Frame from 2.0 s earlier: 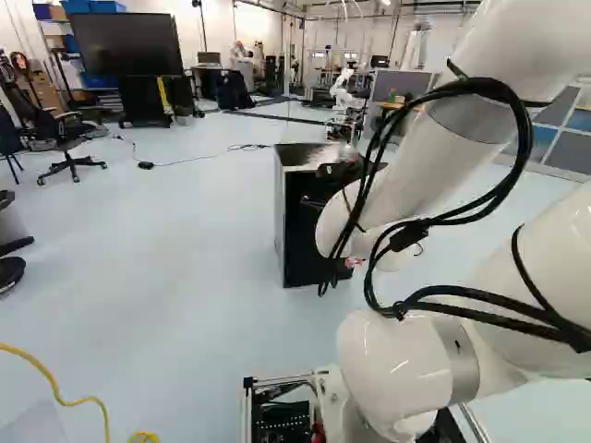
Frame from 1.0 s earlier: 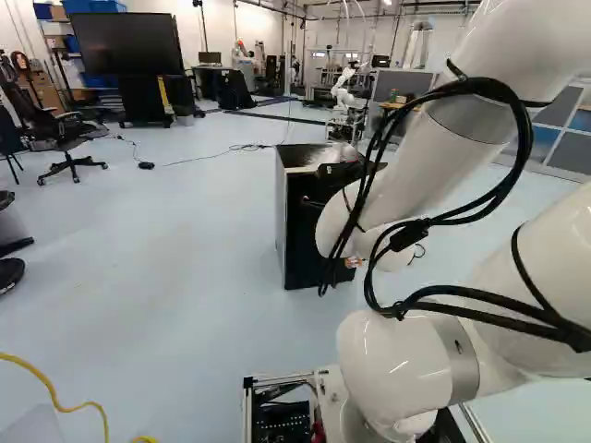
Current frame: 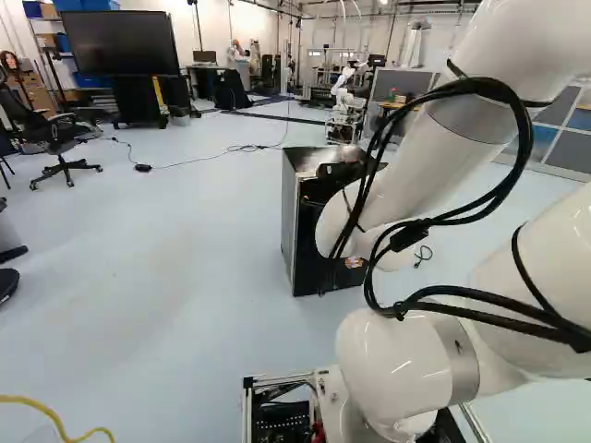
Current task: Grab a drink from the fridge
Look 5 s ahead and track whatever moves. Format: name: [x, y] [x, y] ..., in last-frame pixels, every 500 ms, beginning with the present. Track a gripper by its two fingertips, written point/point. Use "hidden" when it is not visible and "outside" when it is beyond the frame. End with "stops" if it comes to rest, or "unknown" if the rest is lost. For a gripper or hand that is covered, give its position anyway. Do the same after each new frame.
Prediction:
black mini fridge door: [340, 234] [348, 237] [354, 239] [357, 239] stops
robot's right gripper: [306, 199]/[346, 197] [306, 199]/[346, 197] [306, 199]/[346, 197] [305, 199]/[345, 197] [306, 198]/[346, 198] [300, 196]/[340, 197] [294, 194]/[332, 195] [291, 188]/[329, 191] [291, 185]/[329, 190] [294, 185]/[331, 191] [306, 187]/[341, 195]

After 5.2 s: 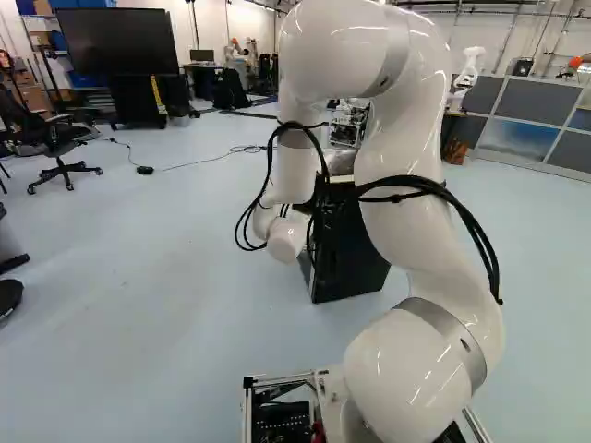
black mini fridge door: [359, 239] [359, 239] [359, 239] [359, 239] [359, 239] [359, 239] [360, 240] [365, 248] [373, 257] [378, 260] [383, 264]
robot's right gripper: [309, 188]/[344, 198] [310, 186]/[342, 196] [313, 185]/[345, 196] [318, 185]/[349, 196] [322, 185]/[354, 196] [326, 185]/[358, 197] [330, 185]/[362, 198] [341, 191]/[375, 203] [355, 197]/[390, 210] [371, 204]/[408, 219] [386, 211]/[427, 228]

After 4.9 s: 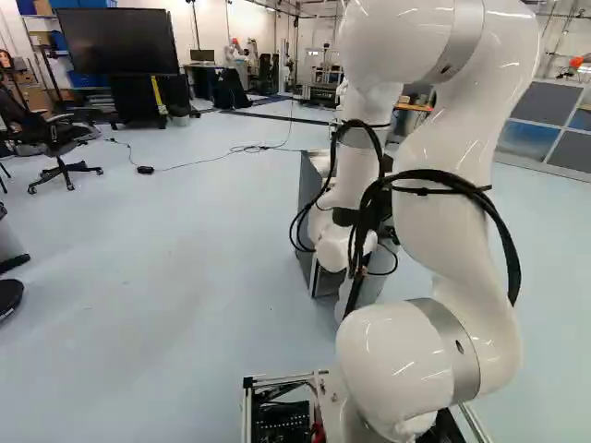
black mini fridge door: [380, 262] [395, 269] [408, 272] [420, 273] [430, 272] [440, 271] [448, 268] [453, 265] stops
robot's right gripper: [383, 209]/[423, 226] [400, 218]/[443, 237] [420, 227]/[465, 250] [441, 233]/[488, 261] [463, 237]/[510, 269] [483, 237]/[526, 271] [498, 235]/[539, 270] [514, 233]/[551, 269] [519, 233]/[555, 269] [511, 234]/[551, 270] [483, 223]/[529, 253]

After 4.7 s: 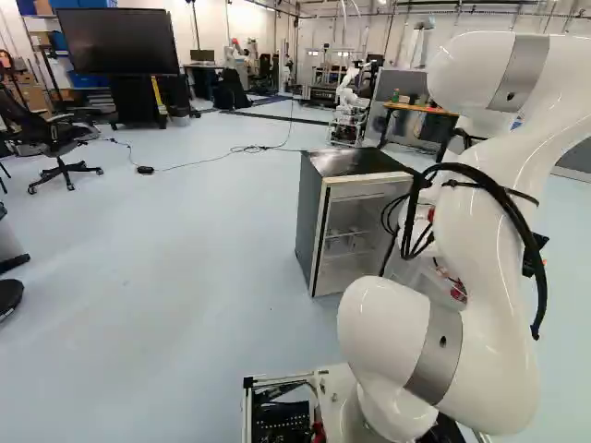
robot's right gripper: [499, 229]/[542, 262] [469, 219]/[515, 245] [439, 211]/[485, 231] [415, 204]/[459, 219] [406, 208]/[448, 222] [388, 212]/[427, 223] [378, 213]/[416, 223] [379, 213]/[416, 222] [383, 211]/[420, 220] [390, 209]/[427, 219] [397, 208]/[434, 218]

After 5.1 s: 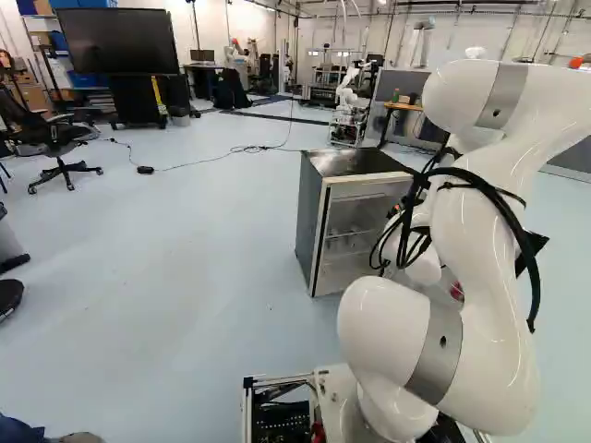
robot's right gripper: [398, 207]/[435, 218] [403, 208]/[439, 219] [403, 211]/[438, 222] [406, 209]/[441, 220] [409, 209]/[444, 220] [419, 210]/[434, 215] [421, 210]/[433, 214] [421, 208]/[434, 212] [422, 206]/[434, 210] [420, 208]/[433, 212] [422, 203]/[435, 207]

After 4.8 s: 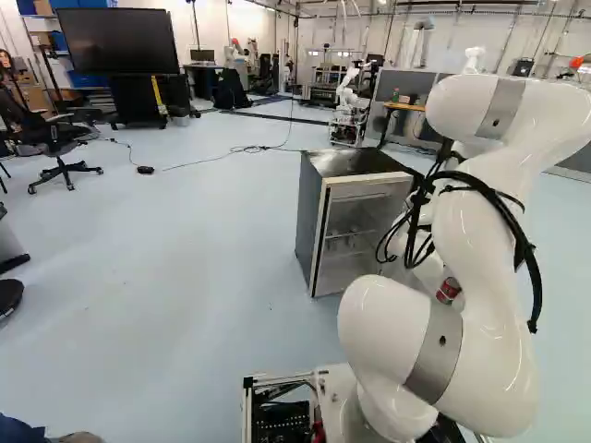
robot's right gripper: [421, 206]/[434, 210] [422, 200]/[435, 203] [417, 194]/[431, 198] [408, 186]/[422, 189] [394, 173]/[408, 176] [379, 163]/[392, 164] [367, 155]/[380, 156] [358, 154]/[370, 155] [349, 160]/[360, 161] [346, 161]/[363, 162] [340, 158]/[372, 160]

